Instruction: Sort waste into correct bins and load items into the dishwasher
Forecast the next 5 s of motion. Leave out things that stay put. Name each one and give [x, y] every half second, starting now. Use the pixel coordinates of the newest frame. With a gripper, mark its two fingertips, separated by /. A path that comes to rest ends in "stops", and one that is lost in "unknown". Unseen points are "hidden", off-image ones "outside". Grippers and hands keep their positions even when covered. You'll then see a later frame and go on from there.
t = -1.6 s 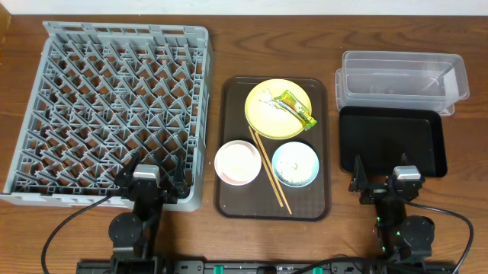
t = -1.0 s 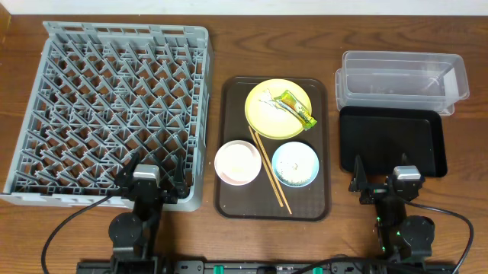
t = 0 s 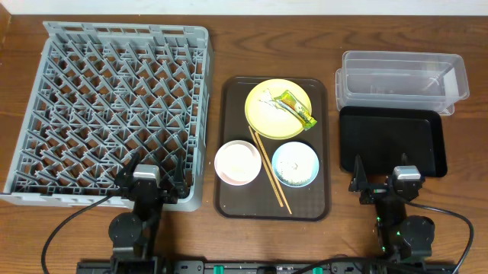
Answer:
robot's left gripper: [141, 154]/[181, 157] [141, 154]/[181, 157] [141, 155]/[181, 158] [141, 155]/[180, 158] [138, 156]/[178, 156] [140, 160]/[180, 160] [135, 164]/[175, 161] stops
robot's right gripper: [359, 156]/[400, 156] [359, 156]/[400, 156] [362, 156]/[403, 157] [366, 145]/[409, 147] [354, 126]/[395, 124] [343, 111]/[383, 106] [290, 101]/[325, 85] [252, 115]/[275, 99] [262, 116]/[273, 110] [273, 113]/[273, 113] [349, 65]/[349, 65]

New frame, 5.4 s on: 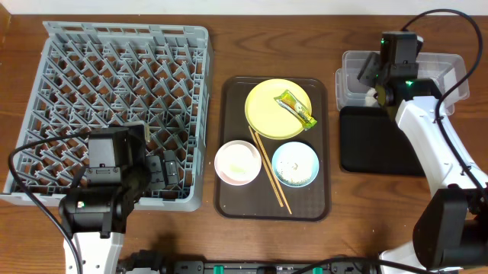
yellow-green snack wrapper: [296, 109] [296, 109] [296, 109] [307, 89] hidden [380, 76] stops
robot's right gripper: [371, 64]/[394, 74] [292, 87]/[318, 80] [284, 116]/[304, 108] [307, 91]/[307, 91] [392, 73]/[392, 73] [375, 58]/[401, 78] [305, 123]/[336, 119] [274, 168]/[293, 157] [271, 174]/[283, 167] [269, 180]/[279, 173] [272, 179]/[277, 176]

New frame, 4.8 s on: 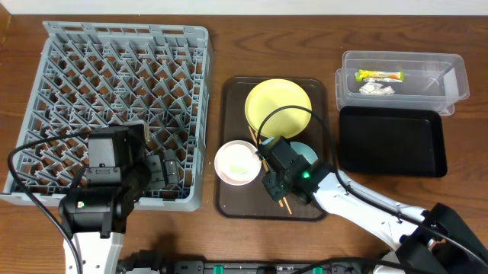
light blue bowl: [295, 164] [298, 162] [309, 153] [352, 126] [366, 126] [376, 127] [397, 129] [396, 130] [393, 129] [383, 135] [344, 98]
rice food scraps: hidden hidden hidden hidden [372, 138] [385, 147] [393, 149] stops
robot's right gripper: [270, 180]/[278, 175] [275, 179]/[276, 178] [288, 156]/[288, 156] [339, 121]/[339, 121] [357, 118]/[357, 118] [374, 116]/[374, 116] [408, 118]/[408, 118] [401, 116]/[401, 116] [399, 116]/[399, 116] [388, 122]/[388, 122] [337, 95]/[337, 95]

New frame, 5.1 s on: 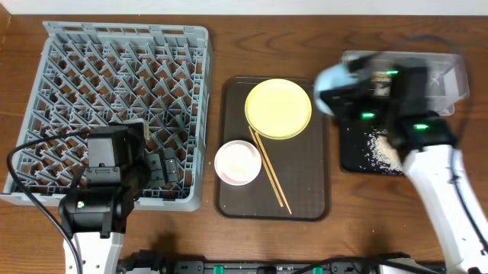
light blue bowl: [335, 89] [300, 101] [279, 109] stops
white cup: [238, 161] [238, 161] [238, 160] [240, 160] [241, 159] [269, 116] [292, 89] [284, 96] [285, 99] stops
robot's left gripper: [134, 161]/[175, 157] [134, 161]/[175, 157] [134, 161]/[175, 157] [134, 161]/[175, 157] [134, 161]/[175, 157] [138, 157]/[178, 153] [191, 115]/[218, 119] [253, 94]/[261, 113] [283, 101]/[286, 126] [287, 100]/[290, 125] [287, 96]/[292, 118]
robot's right gripper: [316, 94]/[316, 94] [265, 111]/[265, 111] [261, 128]/[268, 121] [249, 134]/[259, 126] [247, 155]/[250, 153] [270, 118]/[270, 118] [303, 84]/[303, 84] [292, 88]/[292, 88] [291, 92]/[291, 92] stops

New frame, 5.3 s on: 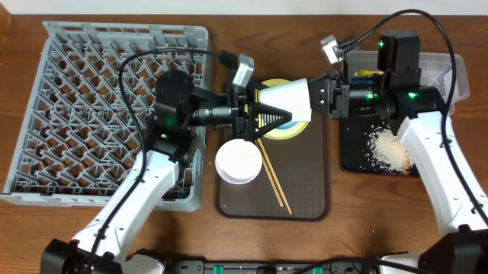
white cup: [286, 100] [260, 94] [234, 88] [174, 105] [133, 142] [132, 158] [134, 162] hidden [133, 161] stops
robot's left gripper: [287, 96]/[291, 115] [279, 92]/[285, 109] [239, 85]/[249, 92] [159, 113]/[179, 106] [114, 158]/[137, 143] [117, 168]/[143, 152] [118, 147]/[154, 130] [216, 139]/[252, 145] [243, 167]/[271, 178] [249, 165]/[262, 171] [257, 170]/[258, 171]
robot's right gripper: [289, 95]/[289, 95] [289, 95]/[289, 93] [293, 95]/[296, 93] [318, 108]/[324, 108] [324, 111]/[331, 111] [324, 112]/[331, 112] [332, 114]/[355, 110] [350, 113]/[390, 114] [366, 112]/[408, 119] stops

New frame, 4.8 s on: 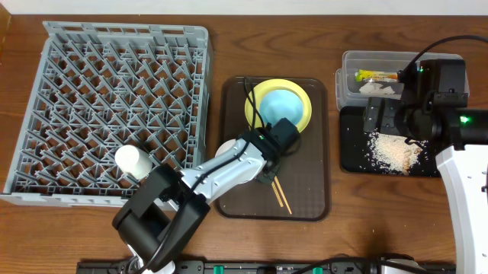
pale pink bowl: [238, 162] [237, 148] [218, 125] [182, 104] [173, 107] [155, 110] [152, 121] stops
robot's left gripper: [253, 168]/[259, 171] [251, 170]/[253, 170] [243, 129]/[244, 129] [196, 101]/[197, 101] [174, 96]/[174, 96] [145, 105]/[146, 101] [131, 124]/[144, 106] [136, 91]/[167, 85] [221, 60]/[260, 67] [284, 102]/[314, 121] [278, 113]/[296, 126]
robot's right gripper: [366, 113]/[408, 120] [366, 113]/[408, 120] [366, 113]/[408, 120] [366, 114]/[408, 120] [366, 114]/[408, 121] [366, 114]/[408, 121] [366, 115]/[408, 121] [367, 115]/[409, 122] [389, 123]/[431, 138] [395, 125]/[436, 141] [395, 125]/[436, 141]

